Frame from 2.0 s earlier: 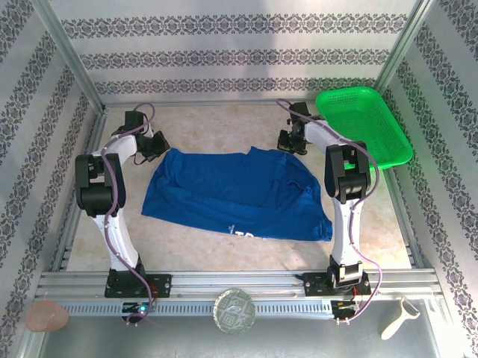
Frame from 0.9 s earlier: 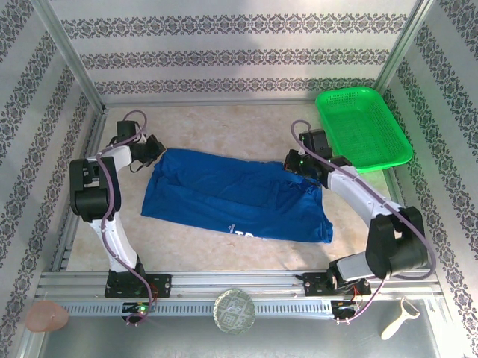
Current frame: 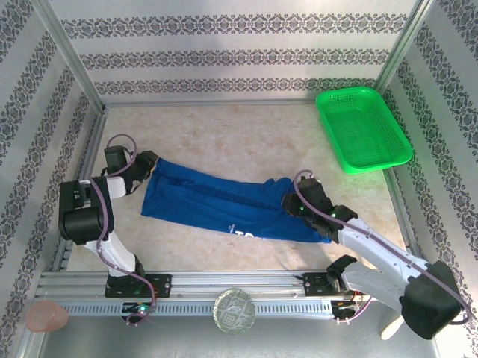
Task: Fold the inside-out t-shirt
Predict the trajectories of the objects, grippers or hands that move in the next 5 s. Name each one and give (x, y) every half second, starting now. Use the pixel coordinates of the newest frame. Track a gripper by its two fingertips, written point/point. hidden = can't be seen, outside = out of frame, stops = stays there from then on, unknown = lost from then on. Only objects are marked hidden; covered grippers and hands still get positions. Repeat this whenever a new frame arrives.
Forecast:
robot's left gripper: (154, 162)/(157, 156) (148, 145)/(152, 135) (167, 150)/(174, 141) (167, 153)/(174, 144) (166, 153)/(174, 144) (155, 157)/(167, 151) (158, 162)/(168, 159) (164, 164)/(164, 164) (151, 182)/(151, 182) (135, 186)/(143, 178) (168, 175)/(176, 169)
robot's right gripper: (287, 199)/(293, 202) (293, 182)/(307, 188) (277, 176)/(292, 179) (284, 176)/(284, 176) (278, 216)/(292, 218) (274, 185)/(288, 189) (272, 201)/(285, 205) (275, 203)/(287, 208) (278, 206)/(291, 211) (281, 207)/(293, 212) (288, 204)/(301, 210)

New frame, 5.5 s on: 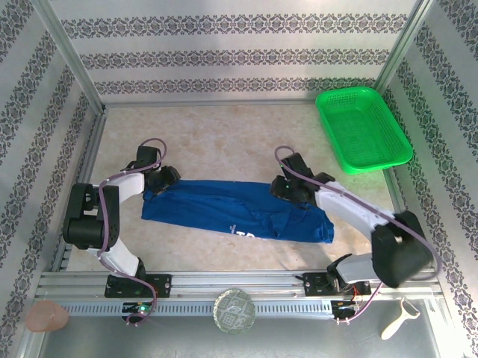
blue printed t-shirt: (240, 210) (240, 210) (240, 210) (240, 210) (240, 209) (240, 209) (240, 209) (240, 209) (239, 209) (251, 204) (259, 199)
robot's left gripper: (169, 184)/(177, 178) (169, 183)/(176, 177) (169, 182)/(176, 177) (169, 182)/(176, 177) (170, 175)/(178, 169) (187, 155)/(197, 148) (246, 191)/(258, 187) (254, 200)/(265, 197) (252, 198)/(263, 194) (194, 179)/(205, 172) (191, 188)/(203, 182)
robot's right gripper: (275, 190)/(282, 192) (288, 220)/(293, 223) (282, 206)/(296, 211) (266, 210)/(267, 211) (245, 206)/(258, 208) (316, 188)/(334, 203) (308, 196)/(326, 211) (299, 198)/(314, 210) (299, 206)/(303, 209) (316, 197)/(316, 197) (324, 186)/(324, 186)

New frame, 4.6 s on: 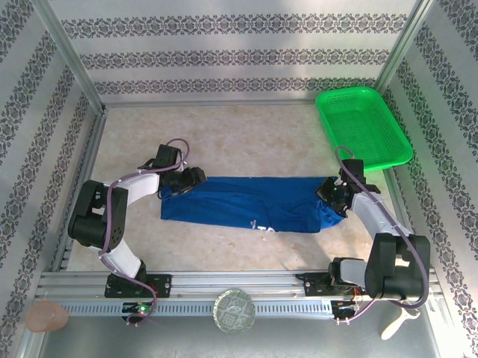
blue printed t-shirt: (254, 203) (260, 198) (254, 198) (229, 200) (216, 200) (207, 195) (205, 194) (218, 193) (230, 192) (241, 191) (247, 191)
robot's left gripper: (192, 186)/(204, 180) (191, 187)/(202, 181) (184, 187)/(195, 181) (187, 183)/(198, 177) (191, 180)/(201, 174) (175, 174)/(186, 163) (185, 160)/(198, 151) (207, 200)/(221, 191) (198, 159)/(213, 151) (229, 188)/(247, 194) (234, 185)/(236, 186)
robot's right gripper: (319, 194)/(319, 194) (325, 184)/(325, 185) (311, 179)/(312, 179) (247, 175)/(247, 175) (201, 174)/(201, 174) (206, 162)/(227, 166) (241, 174)/(259, 180) (252, 180)/(253, 180) (282, 208)/(282, 208) stops

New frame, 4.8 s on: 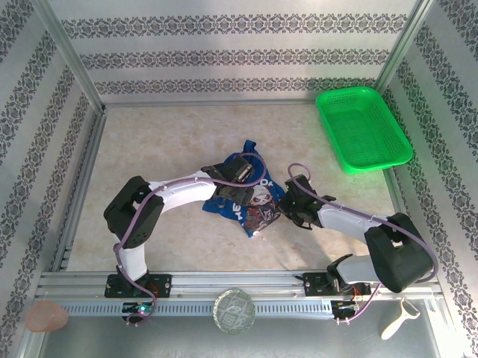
blue printed t-shirt: (246, 190) (249, 192) (247, 195) (248, 195) (249, 195) (249, 195) (249, 195) (250, 192) (251, 192) (253, 192) (255, 192)
robot's left gripper: (228, 187)/(245, 195) (223, 169)/(223, 169) (195, 159)/(213, 157) (227, 182)/(244, 179) (223, 162)/(241, 157) (179, 180)/(194, 166) (179, 196)/(194, 184) (197, 201)/(214, 195) (212, 198)/(212, 198) (232, 187)/(232, 187) (243, 193)/(248, 190)
robot's right gripper: (283, 207)/(283, 207) (286, 214)/(286, 214) (287, 210)/(295, 219) (278, 199)/(282, 203) (270, 191)/(277, 195) (220, 196)/(235, 191) (233, 200)/(234, 199) (241, 184)/(241, 184) (240, 188)/(241, 188) (244, 181)/(245, 181) (244, 180)/(244, 180)

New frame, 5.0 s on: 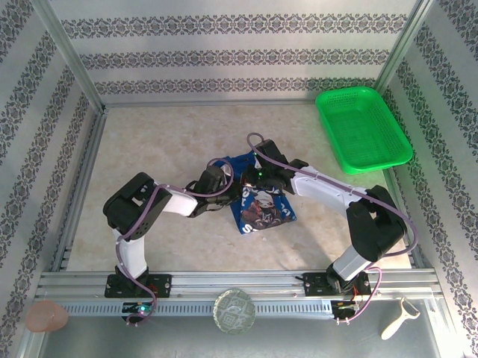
blue printed t-shirt: (255, 192) (252, 192) (250, 192) (250, 192) (245, 191) (242, 190) (240, 189) stops
robot's left gripper: (243, 193)/(248, 190) (213, 182)/(230, 173) (200, 171)/(217, 161) (239, 184)/(257, 177) (228, 185)/(245, 178) (225, 160)/(242, 151) (234, 201)/(251, 194) (231, 208)/(248, 202) (232, 206)/(249, 201) (231, 157)/(245, 147) (215, 158)/(228, 146)
robot's right gripper: (244, 180)/(244, 180) (238, 181)/(238, 181) (222, 185)/(236, 189) (267, 205)/(273, 208) (275, 219)/(278, 222) (269, 155)/(280, 161) (260, 160)/(267, 163) (260, 151)/(261, 151) (260, 151)/(267, 155) (259, 142)/(263, 144) (253, 177)/(257, 179)

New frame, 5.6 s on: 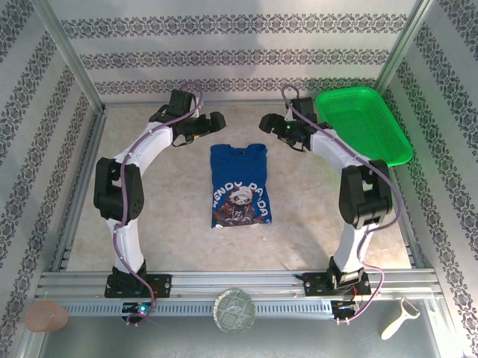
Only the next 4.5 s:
blue printed t-shirt: (240, 186) (240, 186) (240, 186) (238, 190) (238, 190) (238, 190) (240, 190) (240, 189) (240, 164) (240, 133)
robot's left gripper: (201, 133)/(222, 125) (202, 156)/(223, 151) (213, 159)/(233, 156) (215, 160)/(231, 155) (204, 162)/(226, 156) (213, 166)/(232, 161) (226, 168)/(231, 166) (230, 166)/(230, 166) (229, 148)/(229, 148) (228, 96)/(228, 96)
robot's right gripper: (262, 126)/(277, 134) (254, 148)/(269, 155) (250, 152)/(265, 157) (241, 155)/(254, 161) (252, 159)/(269, 165) (240, 161)/(255, 165) (247, 165)/(249, 166) (251, 165)/(251, 165) (250, 145)/(251, 145) (252, 93)/(252, 94)

